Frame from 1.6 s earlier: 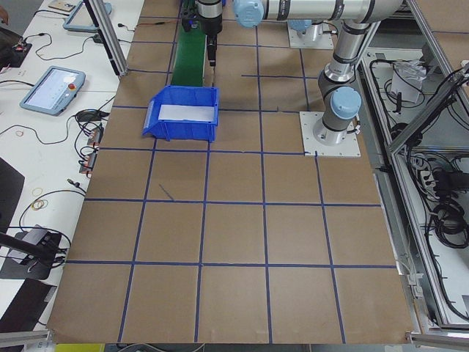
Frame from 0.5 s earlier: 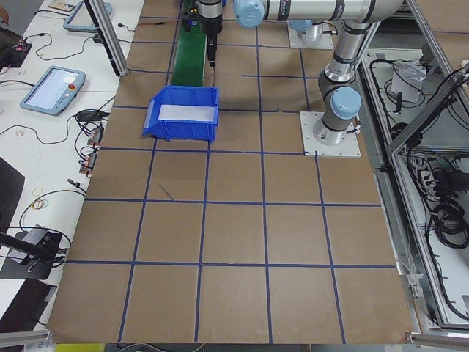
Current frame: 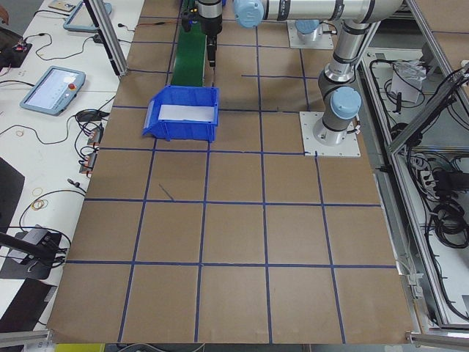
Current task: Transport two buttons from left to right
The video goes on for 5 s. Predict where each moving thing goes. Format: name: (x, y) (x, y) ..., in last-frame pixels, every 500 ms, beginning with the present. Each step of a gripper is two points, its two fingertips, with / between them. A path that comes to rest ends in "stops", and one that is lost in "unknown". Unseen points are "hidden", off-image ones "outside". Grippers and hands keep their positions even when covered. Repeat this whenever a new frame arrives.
robot's right gripper: outside outside (204, 6)/(189, 4) (203, 8)/(188, 7) (203, 8)/(188, 7) (199, 9)/(189, 8) outside outside outside outside outside

